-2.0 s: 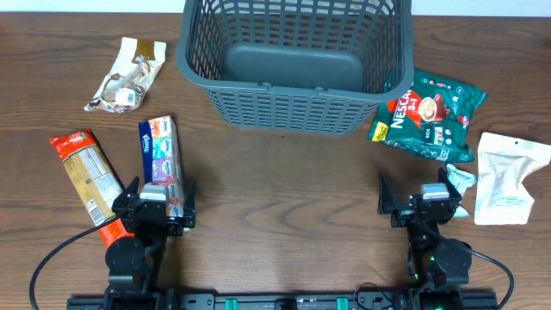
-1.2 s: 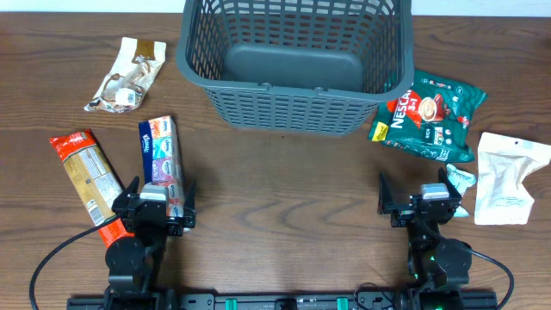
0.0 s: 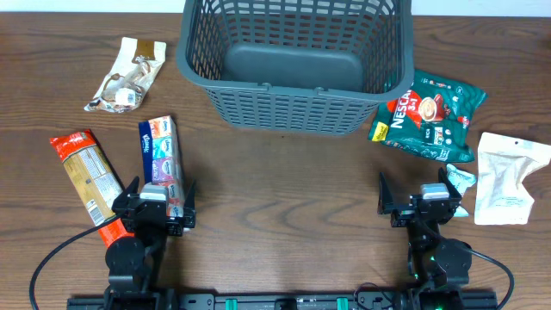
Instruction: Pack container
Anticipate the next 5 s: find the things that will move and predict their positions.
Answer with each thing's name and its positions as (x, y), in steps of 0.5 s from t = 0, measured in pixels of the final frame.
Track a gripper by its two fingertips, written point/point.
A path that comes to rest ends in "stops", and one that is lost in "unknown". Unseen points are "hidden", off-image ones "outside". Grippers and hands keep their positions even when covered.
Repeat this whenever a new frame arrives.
small light teal packet: (453, 190) (453, 190) (453, 190) (453, 190) (453, 190) (453, 191) (451, 193) (449, 178) (457, 90) (396, 20) (324, 67)
right gripper: (381, 173)/(442, 170) (381, 171)/(439, 171) (425, 183)/(491, 177) (449, 178)/(469, 151) (442, 185)/(455, 157) (432, 180)/(450, 157) (434, 183)/(454, 167) (441, 172)/(453, 158) (451, 102)/(455, 81) (400, 34)/(400, 15) (325, 65)/(335, 59)

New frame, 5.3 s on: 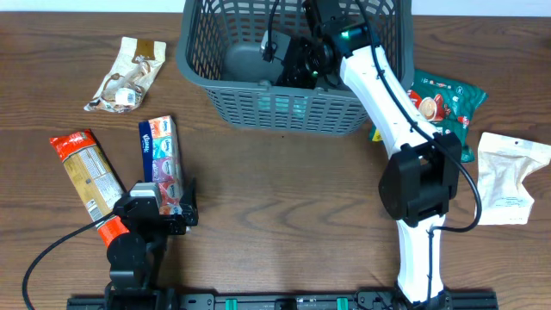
plain white pouch: (508, 178) (508, 178) (508, 178) (508, 178) (508, 178) (504, 177) (494, 171) (469, 146) (382, 104) (296, 62) (279, 63)
right gripper: (280, 84)/(296, 84) (351, 28)/(348, 5) outside (531, 169)/(546, 176) (521, 169)/(539, 177) (493, 173)/(512, 180) (479, 172)/(494, 178) (464, 151)/(475, 154) (386, 117)/(392, 110) (308, 83)/(309, 66) (304, 77)/(302, 60)

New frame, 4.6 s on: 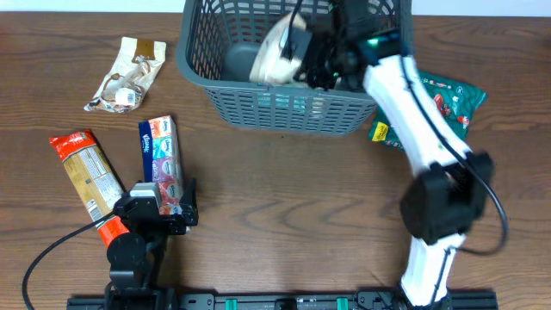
plain white pouch: (279, 53) (285, 64) (307, 71) stops
green Nescafe bag: (427, 115) (427, 115) (427, 115) (427, 115) (427, 115) (427, 115) (424, 108) (422, 105) (429, 106) (463, 103) (457, 93)
right gripper: (293, 76)/(293, 57) (332, 64)/(331, 48) (452, 25)/(454, 14) (483, 80)/(503, 86) (446, 114)/(460, 100) (437, 127)/(449, 110) (435, 122)/(448, 111) (433, 120)/(447, 112) (440, 121)/(452, 112) (469, 113)/(477, 102) (461, 103)/(470, 93)

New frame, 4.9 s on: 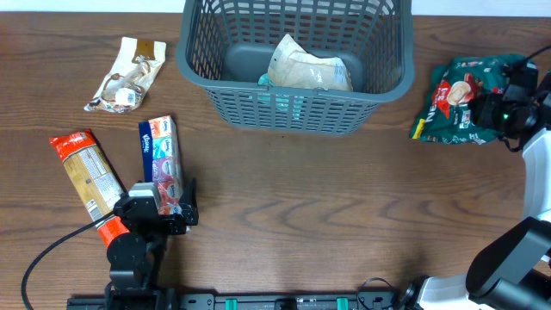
small light teal packet: (281, 96) (281, 96) (281, 96) (281, 96) (277, 98) (271, 100) stops
green Nescafe bag: (467, 99) (416, 71) (364, 43) (312, 15) (300, 50) (307, 61) stops
left gripper: (139, 181)/(194, 179) (139, 181)/(194, 179) (139, 181)/(194, 179) (139, 181)/(194, 179) (139, 181)/(194, 179) (135, 182)/(190, 180) (119, 167)/(177, 164) (106, 132)/(161, 124) (119, 131)/(168, 126) (131, 158)/(174, 156) (137, 157)/(177, 154)
right gripper: (469, 108)/(479, 99) (430, 83)/(435, 71) (391, 57)/(390, 43) (351, 31)/(346, 15) (312, 48)/(319, 21) (345, 40)/(351, 8) (423, 32)/(426, 28) (450, 81)/(463, 91) (413, 116)/(426, 122) (409, 120)/(422, 126) (406, 120)/(419, 126)

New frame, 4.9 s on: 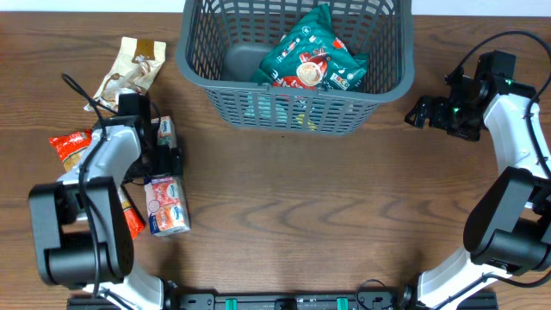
multicolour Kleenex tissue pack: (164, 175) (150, 148) (141, 108) (197, 42) (292, 34) (288, 73) (280, 102) stops
left gripper: (139, 161)/(180, 158) (127, 139)/(163, 135) (117, 103)/(152, 97) (169, 40)/(199, 44) (273, 23)/(286, 55) (272, 31)/(285, 66) (217, 29)/(234, 62) (140, 35)/(164, 61) (102, 50)/(133, 62) (114, 72)/(150, 82) (122, 81)/(146, 86)

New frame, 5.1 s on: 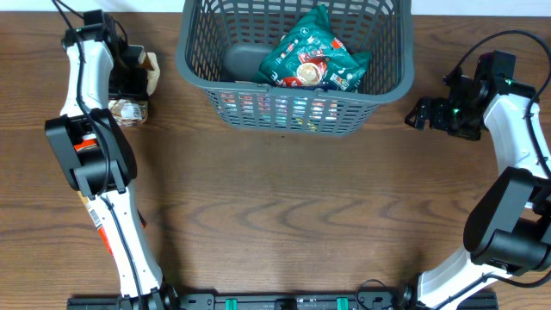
cream and brown snack pouch: (133, 87) (151, 59) (178, 38) (240, 45) (269, 53) (256, 58) stops
left gripper: (124, 83)/(145, 86) (139, 57)/(159, 62) (164, 38)/(183, 46) (229, 50)/(243, 59) (255, 45)/(272, 57) (165, 45)/(198, 53) (47, 99)/(94, 89) (61, 143)/(107, 127) (76, 186)/(119, 165) (81, 189)/(119, 171) (87, 188)/(114, 174)

